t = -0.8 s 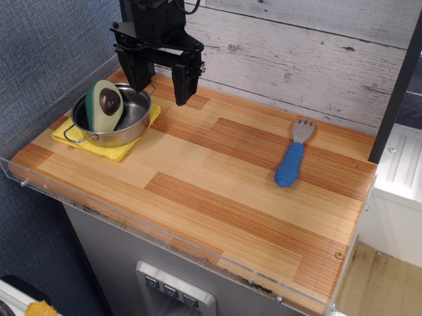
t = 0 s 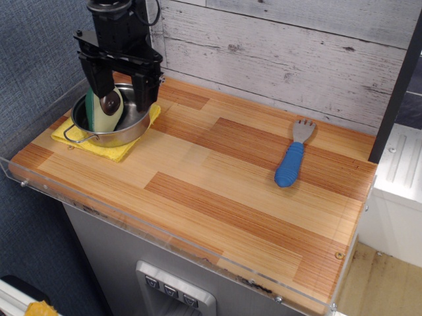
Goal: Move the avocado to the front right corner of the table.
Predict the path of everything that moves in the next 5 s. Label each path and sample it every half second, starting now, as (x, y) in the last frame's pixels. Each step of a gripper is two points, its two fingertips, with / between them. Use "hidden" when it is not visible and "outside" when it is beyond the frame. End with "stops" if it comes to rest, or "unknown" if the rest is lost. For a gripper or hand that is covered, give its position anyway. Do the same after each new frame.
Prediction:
toy avocado half: (104, 109) (104, 109) (104, 109) (104, 109) (104, 109) (109, 111) (113, 112) (113, 112) (106, 104) (112, 92) (187, 126)
black robot gripper: (102, 97)/(143, 111) (81, 96)/(122, 112) (66, 98)/(108, 113) (62, 104)/(104, 116) (58, 111)/(100, 118) (75, 113)/(116, 121) (92, 114)/(132, 124) (98, 113)/(135, 123) (88, 104)/(127, 113) (93, 92)/(136, 100) (163, 124)/(213, 133)

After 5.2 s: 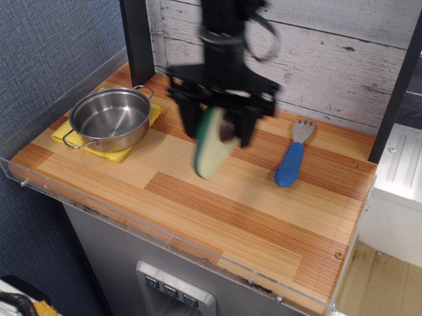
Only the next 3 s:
toy avocado half: (217, 140) (270, 175) (293, 214) (310, 212) (304, 213) stops
black robot gripper: (191, 137)/(244, 147) (243, 173)/(299, 183) (270, 211)/(321, 224) (285, 207)/(338, 220) (278, 201)/(338, 215) (258, 163)/(323, 177) (219, 100)/(279, 114)

